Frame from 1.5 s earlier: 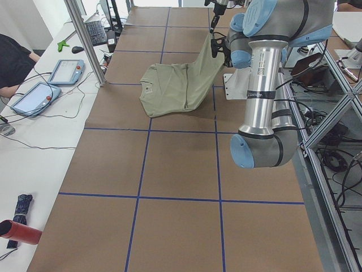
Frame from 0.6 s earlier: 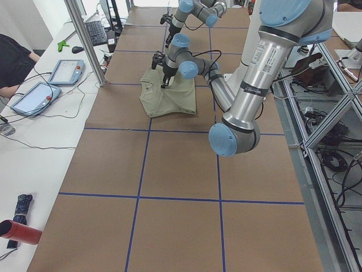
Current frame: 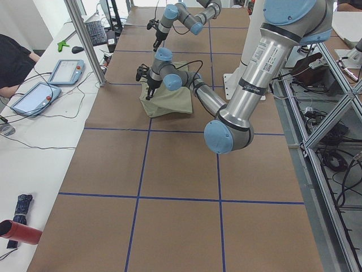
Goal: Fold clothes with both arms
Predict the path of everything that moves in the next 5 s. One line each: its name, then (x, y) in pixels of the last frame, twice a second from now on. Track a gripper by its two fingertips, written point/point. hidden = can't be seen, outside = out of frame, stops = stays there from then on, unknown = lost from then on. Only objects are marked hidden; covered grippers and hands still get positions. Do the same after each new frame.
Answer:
olive green shirt: (167, 90) (167, 90) (167, 90) (167, 90) (166, 90) (166, 90) (166, 90) (165, 91) (163, 93) (161, 95) (156, 99)
robot's left gripper: (148, 99)/(148, 99) (146, 107)/(146, 106) (149, 108)/(149, 108) (150, 108)/(152, 102) (167, 108)/(170, 97) (182, 112)/(183, 101) (185, 115)/(186, 104) (187, 115)/(187, 106) (187, 111)/(187, 111) (180, 115)/(180, 115) (149, 122)/(149, 122)
robot's right gripper: (155, 51)/(155, 51) (151, 58)/(151, 57) (151, 59)/(152, 59) (150, 61)/(153, 55) (153, 56)/(155, 49) stops

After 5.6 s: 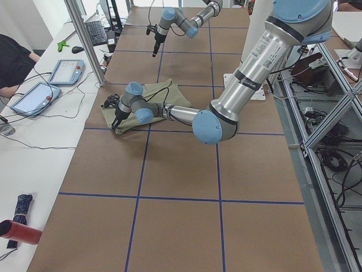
olive green shirt: (145, 105) (143, 107) (140, 109) (140, 110) (140, 110) (140, 110) (140, 110) (140, 110) (145, 106) (156, 97) (168, 88)
robot's left gripper: (115, 129)/(115, 128) (107, 128)/(110, 125) (113, 121)/(122, 111) (119, 120)/(128, 110) (120, 121)/(128, 111) (120, 121)/(129, 111) (120, 122)/(129, 112) (120, 122)/(129, 112) (120, 121)/(129, 111) (121, 122)/(130, 112) (123, 123)/(131, 112)
robot's right gripper: (153, 57)/(155, 50) (154, 59)/(157, 53) (149, 72)/(154, 66) (149, 83)/(152, 78) (152, 86)/(154, 83) (152, 87)/(154, 83) (153, 88)/(155, 84) (153, 88)/(155, 85) (154, 86)/(154, 86) (163, 79)/(163, 79) (184, 68)/(184, 68)

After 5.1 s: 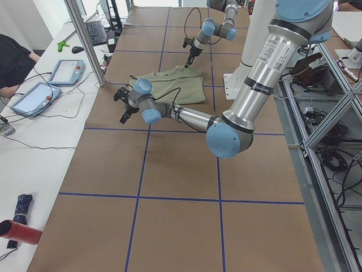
robot's right gripper: (185, 68)/(185, 67) (189, 69)/(190, 67) (186, 72)/(186, 64) (186, 78)/(184, 69) (183, 80)/(182, 72) (182, 78)/(181, 72) (180, 70)/(180, 68) (183, 63)/(182, 59) (186, 69)/(186, 61) (198, 75)/(197, 67) (197, 73)/(197, 66)

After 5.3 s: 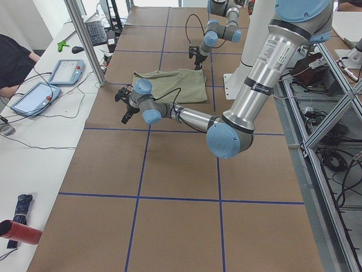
robot's left gripper: (125, 123)/(133, 112) (125, 123)/(133, 112) (125, 123)/(133, 112) (125, 123)/(133, 112) (125, 123)/(133, 112) (126, 124)/(134, 114) (126, 125)/(134, 114) (126, 125)/(134, 114) (130, 119)/(137, 107) (154, 109)/(158, 95) (186, 102)/(185, 88)
robot's right gripper: (195, 68)/(195, 63) (192, 66)/(192, 60) (174, 70)/(174, 65) (160, 73)/(160, 70) (158, 77)/(158, 74) (158, 76)/(158, 75) (158, 72)/(158, 72) (160, 71)/(160, 68) (159, 69)/(159, 63) (170, 61)/(172, 56) (183, 57)/(186, 55)

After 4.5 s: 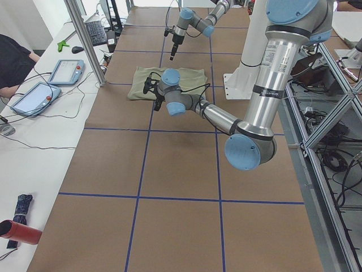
robot's left gripper: (154, 109)/(158, 96) (186, 102)/(185, 88) (200, 103)/(196, 92) (204, 102)/(201, 92) (206, 102)/(202, 92) (205, 100)/(202, 93) (203, 96)/(203, 95) (202, 93)/(202, 93) stops
robot's right gripper: (170, 61)/(171, 56) (183, 57)/(186, 54) (185, 58)/(188, 55) (185, 58)/(188, 55) (185, 58)/(188, 55) (185, 58)/(188, 56) (186, 60)/(190, 58) (195, 68)/(199, 66) (198, 74)/(203, 70) (198, 76)/(202, 72) (197, 77)/(201, 73)

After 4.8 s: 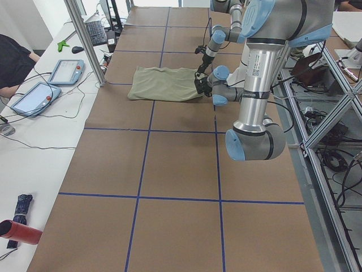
olive green shirt: (167, 84) (167, 83) (167, 82) (178, 81) (187, 81) (183, 84) (181, 85) stops
robot's left gripper: (202, 92)/(202, 91) (202, 91)/(202, 91) (203, 87)/(203, 87) (213, 67)/(212, 66) (209, 66)/(209, 66) (192, 77)/(192, 76) (180, 82)/(179, 82) (169, 85)/(169, 85) (165, 87)/(165, 87) (163, 92)/(163, 91) (157, 95)/(158, 89)
robot's right gripper: (197, 77)/(202, 73) (198, 76)/(199, 75) (197, 72)/(197, 71) (206, 50)/(206, 50) (203, 51)/(203, 51) (187, 62)/(187, 62) (178, 67)/(179, 66) (172, 68)/(172, 67) (169, 67)/(169, 67) (168, 70)/(168, 69) (163, 68)/(167, 64)

